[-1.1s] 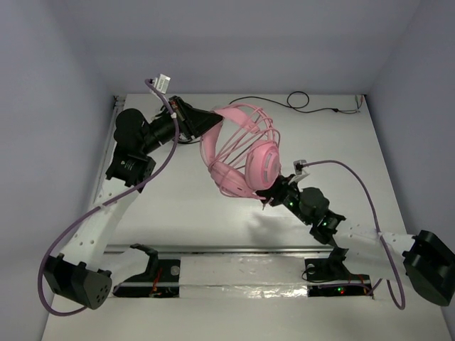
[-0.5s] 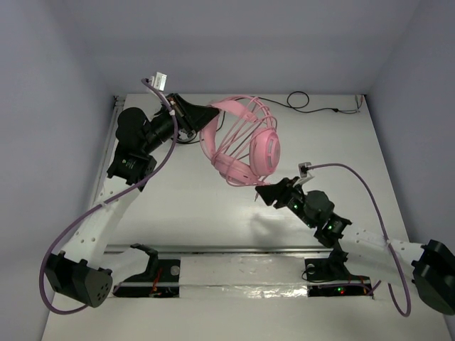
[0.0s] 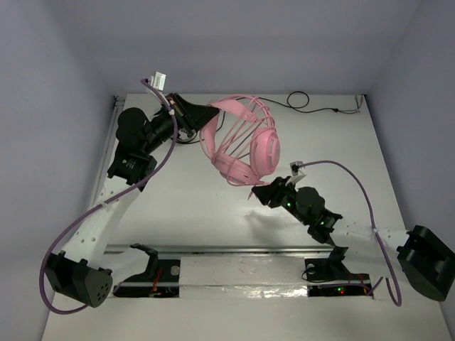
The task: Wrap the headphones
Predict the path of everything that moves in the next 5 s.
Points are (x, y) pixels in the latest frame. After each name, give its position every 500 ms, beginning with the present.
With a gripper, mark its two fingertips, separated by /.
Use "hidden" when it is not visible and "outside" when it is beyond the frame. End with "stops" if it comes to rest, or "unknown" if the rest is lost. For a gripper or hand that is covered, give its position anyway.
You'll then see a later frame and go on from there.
pink headphones with cable: (241, 141) (242, 140) (234, 126) (230, 133) (242, 163) (245, 167) (240, 166) (235, 162) (237, 163) (241, 171) (244, 166)
robot's left gripper: (215, 107)/(217, 107) (216, 106)/(217, 106) (201, 119)/(202, 117) (192, 128)/(194, 126) (207, 157)/(210, 156) (209, 162)/(212, 161) (204, 160)/(207, 159) (201, 159)/(204, 159) (203, 161)/(206, 160) (209, 163)/(213, 162) (210, 159)/(213, 158)
robot's right gripper: (253, 187)/(257, 187) (252, 185)/(253, 185) (232, 201)/(233, 200) (208, 211)/(209, 210) (219, 189)/(221, 188) (225, 173)/(226, 173) (221, 172)/(223, 172) (219, 170)/(221, 170) (219, 173)/(220, 173) (217, 183)/(227, 182) (214, 190)/(225, 188)

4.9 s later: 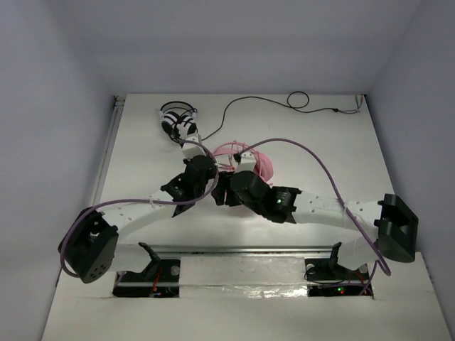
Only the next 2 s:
pink headphones with cable: (243, 167) (249, 161) (256, 167) stops
robot's left gripper: (210, 160)/(213, 159) (217, 152)/(220, 151) (224, 161)/(230, 158) (196, 143)/(217, 135) (176, 154)/(197, 151)
robot's right gripper: (213, 191)/(225, 189) (251, 177)/(251, 177) (292, 186)/(292, 186) (315, 172)/(329, 177) (349, 166)/(360, 172)

